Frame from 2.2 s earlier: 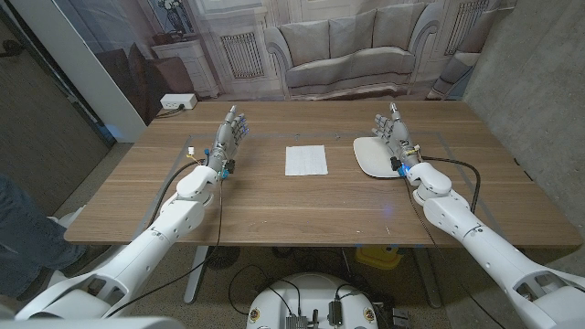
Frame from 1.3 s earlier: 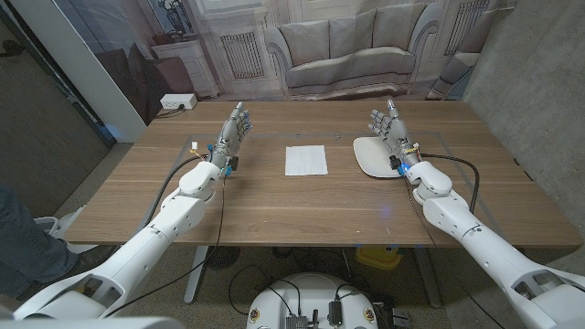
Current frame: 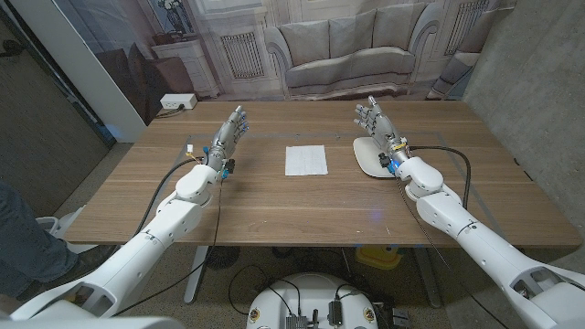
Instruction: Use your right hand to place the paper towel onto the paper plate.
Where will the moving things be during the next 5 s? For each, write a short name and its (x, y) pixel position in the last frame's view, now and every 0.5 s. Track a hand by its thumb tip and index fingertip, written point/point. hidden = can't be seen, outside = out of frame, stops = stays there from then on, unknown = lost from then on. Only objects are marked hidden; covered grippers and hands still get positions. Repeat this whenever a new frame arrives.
right robot hand: (370, 97)/(357, 106) (361, 96)/(349, 105) (353, 98)/(342, 105) (345, 100)/(337, 106) (336, 101)/(331, 105) (327, 103)/(327, 104) (319, 105)/(321, 104) (312, 109)/(313, 104) (306, 112)/(309, 106) (302, 116)/(305, 108) (297, 120)/(301, 109)

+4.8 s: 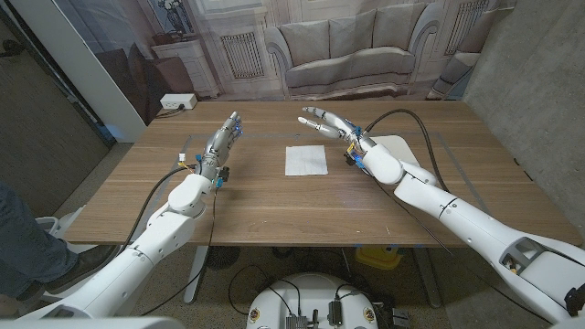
right robot hand: (299, 119)/(303, 109) (295, 122)/(300, 111) (292, 126)/(297, 112) (289, 130)/(294, 114) (287, 134)/(293, 117) (285, 138)/(292, 119) (284, 142)/(290, 122) (284, 146)/(290, 125) (284, 149)/(290, 128) (284, 152)/(291, 131) (284, 154)/(292, 134)

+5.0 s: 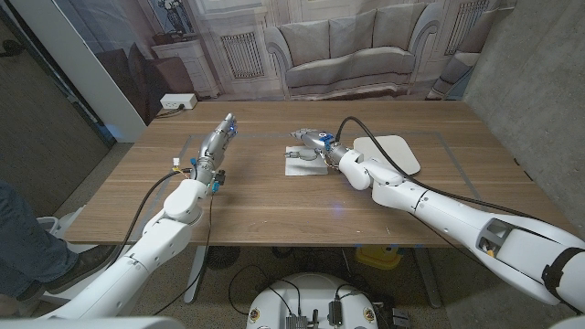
right robot hand: (284, 154)/(292, 134) (285, 157)/(292, 137) (287, 161)/(293, 140) (288, 164)/(294, 144) (290, 165)/(295, 147) (292, 166)/(296, 149) (294, 166)/(297, 150) (297, 164)/(298, 153) (297, 158)/(298, 152) (297, 155)/(298, 150) (298, 150)/(298, 146)

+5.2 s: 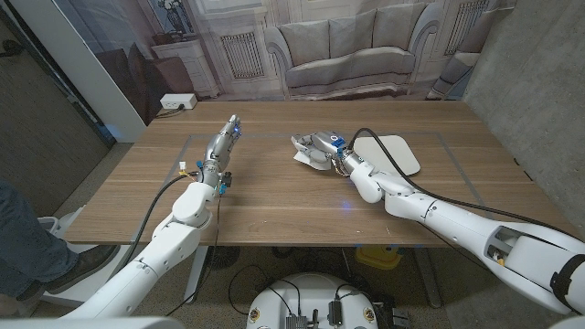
white paper towel: (311, 154) (310, 150) (310, 146) (310, 142) (311, 139) (311, 134) (312, 131) (317, 130) (324, 128) (332, 127) (338, 127)
right robot hand: (298, 147)/(298, 143) (298, 143)/(298, 139) (297, 139)/(297, 135) (297, 136)/(297, 131) (297, 133)/(297, 128) (296, 128)/(296, 123) (298, 124)/(298, 120) (303, 122)/(303, 118) (310, 120)/(310, 117) (318, 118)/(318, 115) (326, 118)/(326, 114)

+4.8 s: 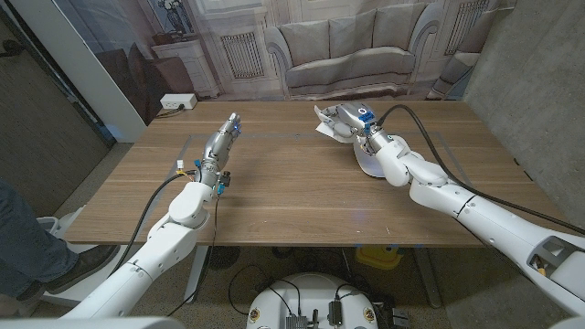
white paper towel: (335, 127) (343, 127) (349, 128) (356, 128) (363, 129) (368, 131) (372, 134) (376, 138) (379, 142) (380, 145) (382, 148)
right robot hand: (323, 118)/(323, 114) (330, 118)/(330, 114) (336, 118)/(337, 114) (345, 118)/(346, 114) (352, 119)/(352, 115) (358, 121)/(358, 118) (362, 125)/(362, 121) (366, 129)/(366, 125) (369, 133)/(369, 129) (370, 136)/(371, 132) (372, 138)/(373, 135)

